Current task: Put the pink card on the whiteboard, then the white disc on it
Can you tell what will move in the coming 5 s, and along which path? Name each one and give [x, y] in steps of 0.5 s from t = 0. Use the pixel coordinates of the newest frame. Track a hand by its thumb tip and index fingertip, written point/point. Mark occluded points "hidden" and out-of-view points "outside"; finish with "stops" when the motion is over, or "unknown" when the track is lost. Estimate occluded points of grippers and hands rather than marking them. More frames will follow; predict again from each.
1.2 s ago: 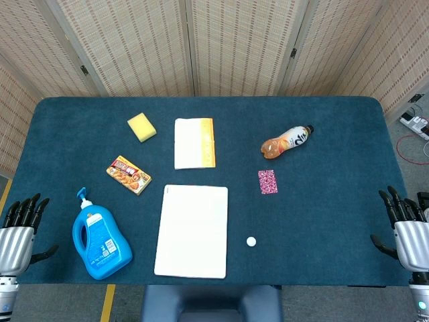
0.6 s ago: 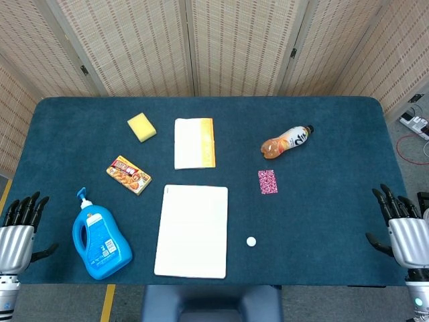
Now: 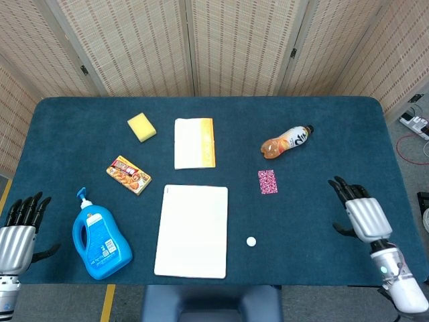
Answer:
pink patterned card: [267, 182] [267, 182] [267, 182] [267, 182] [267, 182] [267, 182] [268, 182] [268, 185] [258, 190] [218, 208] [200, 215]
left robot hand: [60, 245]/[51, 197] [56, 248]/[45, 200] [54, 249]/[43, 202] [56, 249]/[46, 201] [56, 248]/[47, 201] [56, 249]/[46, 201] [56, 250]/[46, 202] [56, 250]/[47, 203] [55, 250]/[46, 203] [51, 252]/[40, 205] [48, 253]/[37, 206]
right robot hand: [334, 224]/[328, 180] [292, 204]/[284, 168] [276, 197]/[268, 167] [275, 199]/[268, 168] [269, 198]/[262, 167] [268, 197]/[261, 168] [268, 197]/[262, 169] [268, 198]/[262, 171] [259, 202]/[251, 177] [224, 220]/[208, 194] [213, 228]/[191, 198]

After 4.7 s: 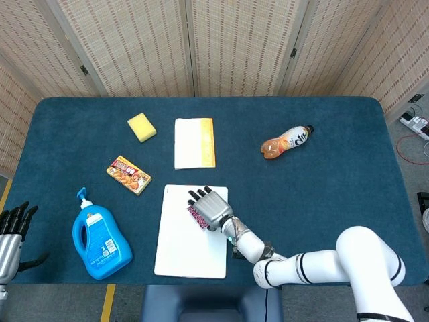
white disc: hidden hidden [251, 241] [251, 241] [251, 241] [251, 241] [251, 241] [246, 236] hidden hidden [195, 214]
left robot hand: [49, 253]/[37, 206] [48, 254]/[36, 206] [56, 252]/[47, 203] [53, 254]/[43, 205] [52, 255]/[41, 207] [51, 255]/[41, 207] [50, 256]/[40, 208] [50, 257]/[40, 209] [48, 257]/[37, 209] [45, 259]/[33, 211] [46, 257]/[34, 210]
right robot hand: [208, 229]/[188, 202] [218, 227]/[192, 195] [260, 244]/[240, 221] [258, 247]/[240, 226] [256, 249]/[240, 230] [255, 248]/[239, 230] [254, 247]/[239, 229] [249, 242]/[233, 224] [224, 232]/[208, 214] [204, 222]/[190, 204] [207, 218]/[186, 192]

